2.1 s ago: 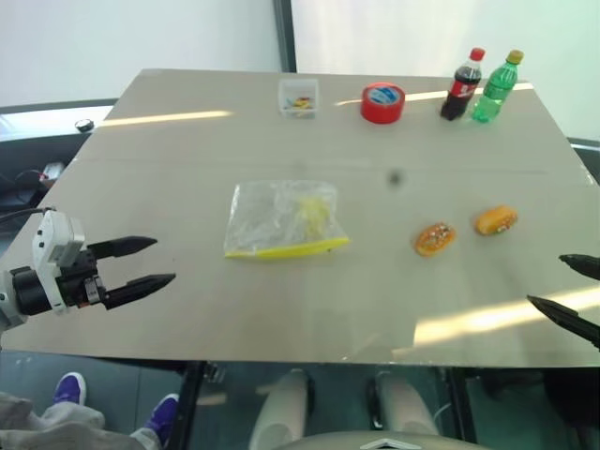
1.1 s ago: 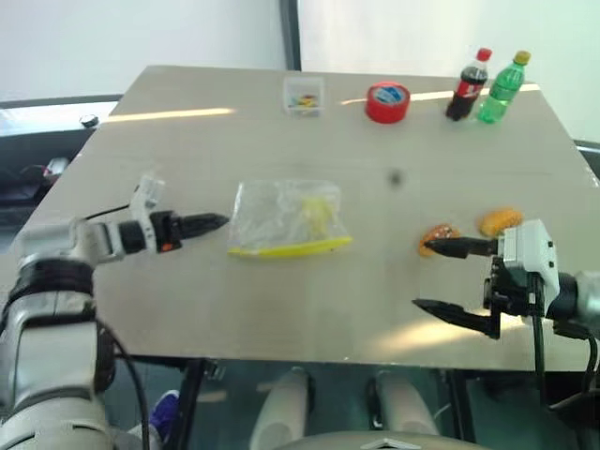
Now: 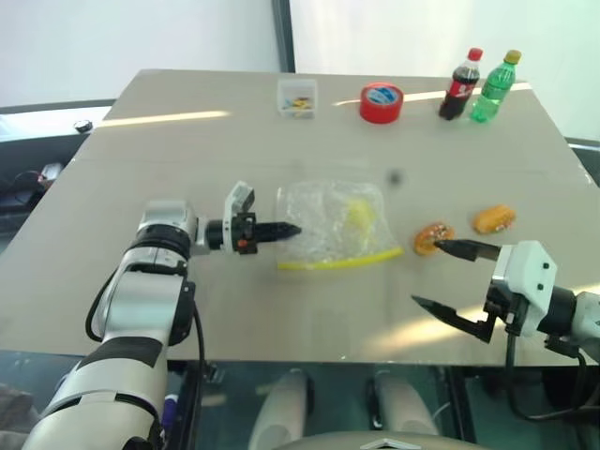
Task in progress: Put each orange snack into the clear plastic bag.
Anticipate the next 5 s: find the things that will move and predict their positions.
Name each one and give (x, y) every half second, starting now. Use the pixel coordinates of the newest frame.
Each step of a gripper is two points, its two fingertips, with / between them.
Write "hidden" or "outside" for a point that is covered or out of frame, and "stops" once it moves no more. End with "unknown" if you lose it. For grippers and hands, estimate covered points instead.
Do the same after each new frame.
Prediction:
clear plastic bag with yellow zipper: (335, 226) (331, 199) (330, 173) (330, 146) (339, 150) (350, 159) (343, 165) (341, 157) (337, 158) (349, 161) (345, 163)
left gripper: (302, 230)/(301, 232) (301, 199)/(301, 201) (304, 173)/(304, 175) (307, 147)/(307, 150) (308, 148)/(307, 155) (304, 155)/(302, 167) (304, 179)/(307, 190) (311, 160)/(330, 192) (316, 148)/(323, 172) (317, 170)/(320, 179) (323, 168)/(330, 192)
right gripper: (434, 243)/(411, 296) (415, 216)/(394, 263) (399, 191)/(380, 231) (382, 166)/(366, 200) (382, 153)/(371, 176) (385, 142)/(381, 153) (378, 138)/(377, 144) (371, 134)/(370, 141) (366, 137)/(365, 143) stops

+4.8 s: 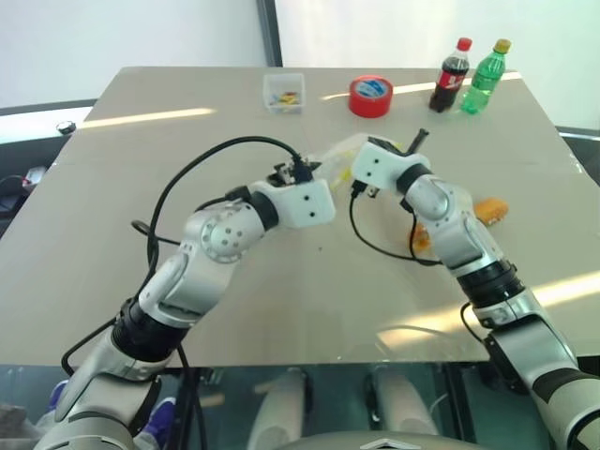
clear plastic bag with yellow zipper: (351, 162) (336, 163) (341, 163) (337, 155) (337, 157) (345, 174) (329, 179) (315, 173) (317, 169) stops
left gripper: (322, 163)/(328, 189) (326, 174)/(333, 195) (320, 180)/(321, 182) (307, 158)/(308, 162) (307, 159)/(307, 164) (321, 179)/(321, 184) (307, 194)/(307, 199) (291, 189)/(292, 193) (291, 184)/(293, 188) (294, 183)/(296, 187) (295, 188)/(297, 192)
right gripper: (368, 138)/(367, 143) (366, 141)/(365, 146) (366, 141)/(365, 146) (367, 151)/(352, 176) (358, 155)/(347, 160) (354, 159)/(343, 168) (360, 167)/(345, 190) (380, 164)/(353, 199) (433, 196)/(387, 212) (481, 209)/(431, 216) (494, 210)/(444, 211)

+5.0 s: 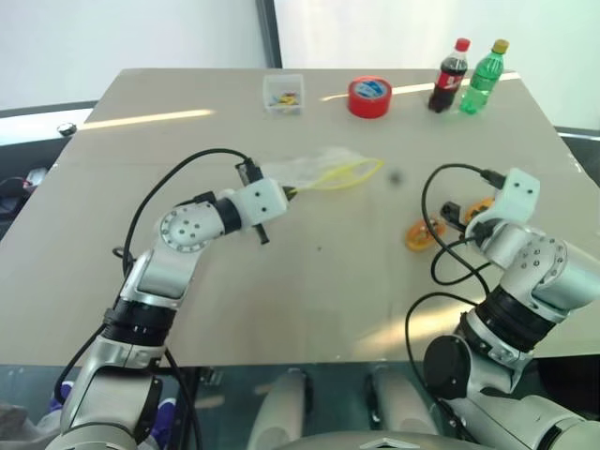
orange bun with sprinkled topping: (426, 233) (426, 233) (428, 234) (423, 231) (405, 214) (399, 206) (400, 203) (396, 186) (376, 184) (356, 188) (352, 178)
left gripper: (295, 188)/(297, 192) (296, 191)/(298, 195) (295, 193)/(297, 197) (294, 193)/(296, 197) (295, 194)/(296, 198) (296, 196)/(297, 200) (296, 198)/(297, 202) (296, 198)/(297, 202) (303, 196)/(305, 200) (312, 197)/(314, 200) (315, 200)/(317, 204)
right gripper: (494, 210)/(444, 211) (428, 203)/(391, 228) (436, 220)/(392, 229) (473, 221)/(433, 237) (453, 210)/(414, 222) (441, 202)/(402, 215) (412, 192)/(380, 204) (400, 182)/(384, 190) (380, 181)/(371, 187) (361, 183)/(355, 187) (359, 173)/(354, 176)

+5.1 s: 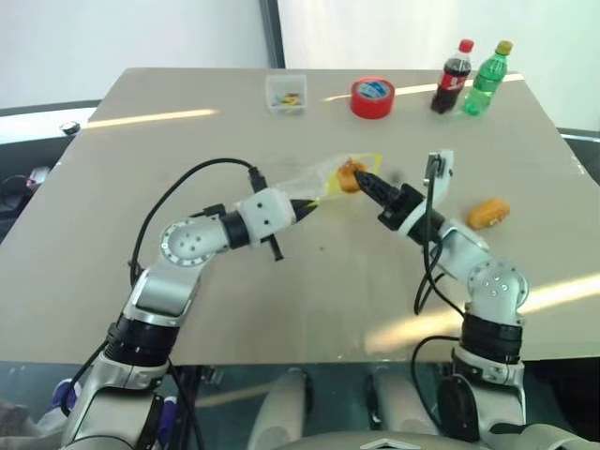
clear plastic bag with yellow zipper: (326, 179) (327, 186) (334, 193) (339, 194) (340, 192) (340, 192) (341, 192) (343, 191) (340, 194) (340, 192) (344, 188)
orange bun with sprinkled topping: (352, 176) (350, 193) (350, 189) (350, 198) (351, 197) (351, 197) (351, 196) (353, 194) (347, 195) (341, 196) (344, 191)
orange hot dog bun: (488, 213) (487, 212) (487, 212) (490, 213) (487, 212) (487, 212) hidden (381, 210) (367, 197) (362, 198) (365, 192)
left gripper: (316, 201)/(318, 204) (317, 197)/(320, 202) (312, 207)/(314, 211) (311, 196)/(312, 200) (314, 194)/(316, 198) (316, 195)/(318, 199) (316, 196)/(318, 199) (320, 199)/(322, 202) (313, 204)/(314, 208) (304, 195)/(306, 199) (305, 186)/(307, 190)
right gripper: (358, 171)/(354, 173) (354, 188)/(348, 191) (363, 185)/(349, 193) (412, 191)/(383, 204) (523, 219)/(468, 221) (512, 221)/(463, 214) (485, 213)/(458, 215) (394, 207)/(370, 224) (391, 190)/(364, 209) (406, 189)/(380, 217) (408, 180)/(395, 202)

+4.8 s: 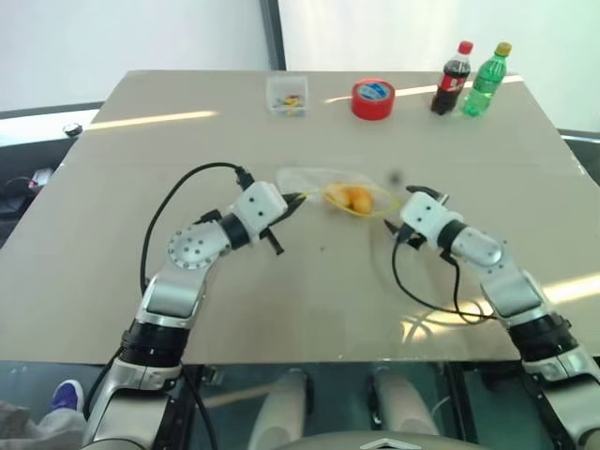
clear plastic bag with yellow zipper: (337, 191) (353, 183) (367, 188) (365, 216) (367, 214) (369, 212) (369, 212) (368, 212) (372, 206) (375, 194) (367, 204)
orange bun with sprinkled topping: (338, 196) (352, 184) (372, 193) (371, 220) hidden hidden hidden hidden (371, 210) (369, 200) (368, 203)
orange hot dog bun: (360, 199) (372, 183) (394, 191) (393, 227) hidden hidden hidden hidden (390, 217) (393, 200) (392, 205)
left gripper: (304, 193)/(306, 197) (307, 176)/(308, 180) (313, 177)/(315, 181) (322, 212)/(323, 216) (326, 207)/(328, 211) (331, 202)/(333, 207) (333, 201)/(334, 206) (330, 200)/(331, 205) (325, 190)/(326, 196) (320, 175)/(322, 180) (319, 200)/(320, 206)
right gripper: (406, 188)/(384, 220) (412, 169)/(412, 175) (433, 165)/(433, 172) (436, 223)/(422, 244) (397, 209)/(387, 229) (359, 196)/(352, 214) (342, 195)/(339, 207) (360, 209)/(359, 215) (406, 207)/(405, 213) (436, 187)/(433, 193) (430, 210)/(425, 218)

